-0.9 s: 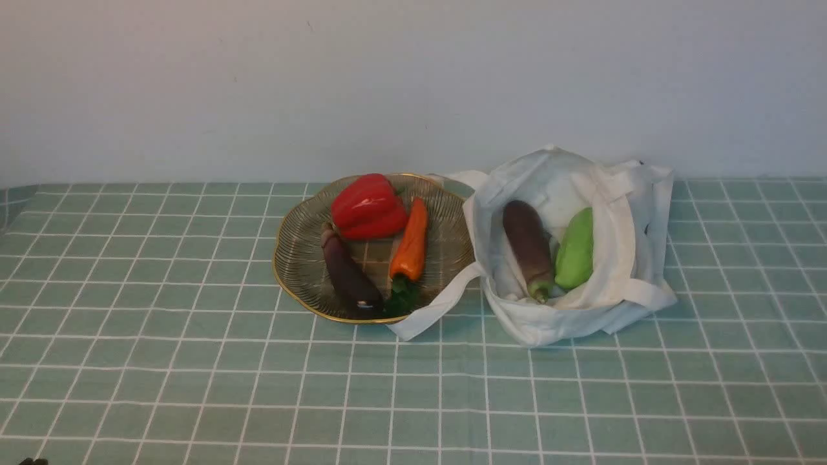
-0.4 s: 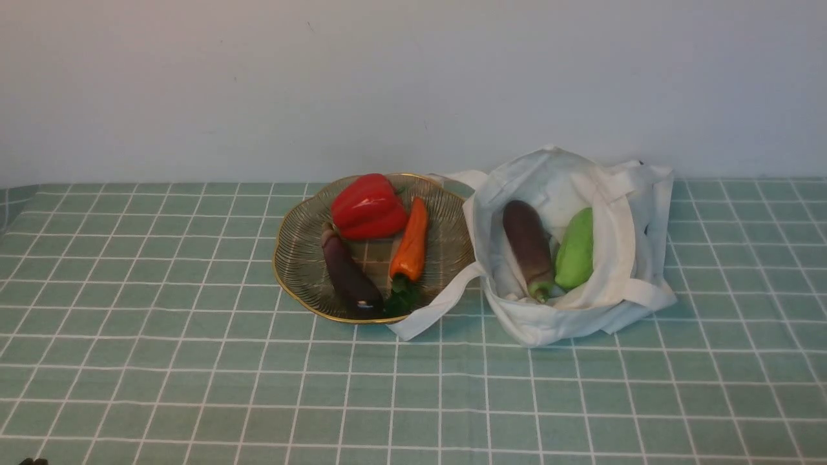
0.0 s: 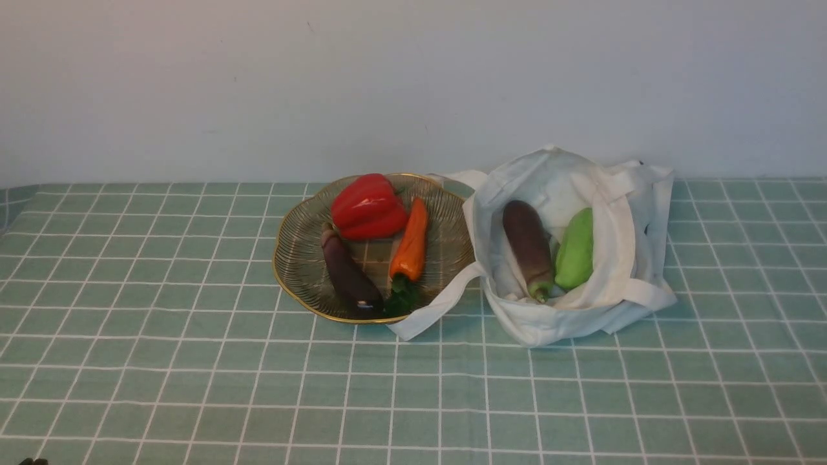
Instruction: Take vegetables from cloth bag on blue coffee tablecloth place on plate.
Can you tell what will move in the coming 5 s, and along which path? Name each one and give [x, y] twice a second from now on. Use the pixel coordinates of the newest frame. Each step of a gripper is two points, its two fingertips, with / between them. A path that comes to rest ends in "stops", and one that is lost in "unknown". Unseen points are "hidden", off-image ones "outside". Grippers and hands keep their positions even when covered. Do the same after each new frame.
purple eggplant with green stem: [529, 249] [529, 249] [529, 249] [529, 249] [529, 249] [529, 249] [529, 249] [529, 248] [518, 244] [463, 233] [419, 225]
robot's right gripper: outside outside outside outside outside [754, 429]/[760, 429] [546, 268]/[583, 260] [517, 265]/[552, 256] [525, 278]/[552, 272] [548, 287]/[579, 280] [397, 263]/[424, 256]

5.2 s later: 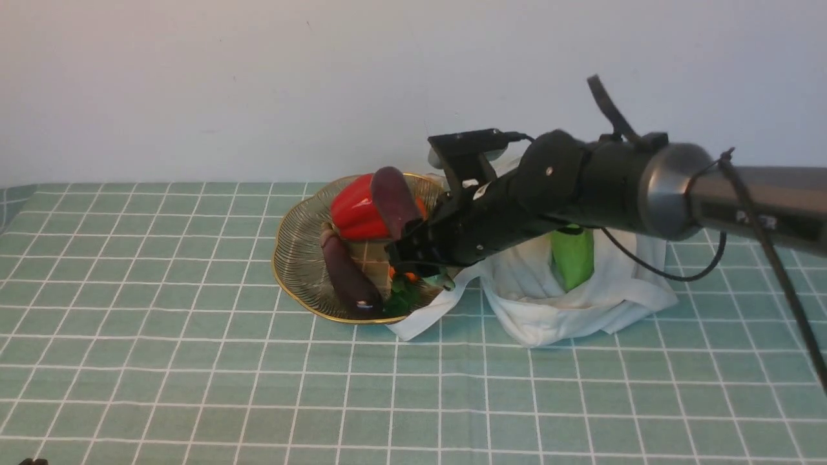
purple eggplant with green stem: [408, 225] [390, 241] [363, 261] stops
robot's right gripper: [398, 261]/[424, 253] [389, 266]/[430, 252] [404, 175]/[446, 154] [689, 18]/[693, 16] outside outside outside outside outside outside outside

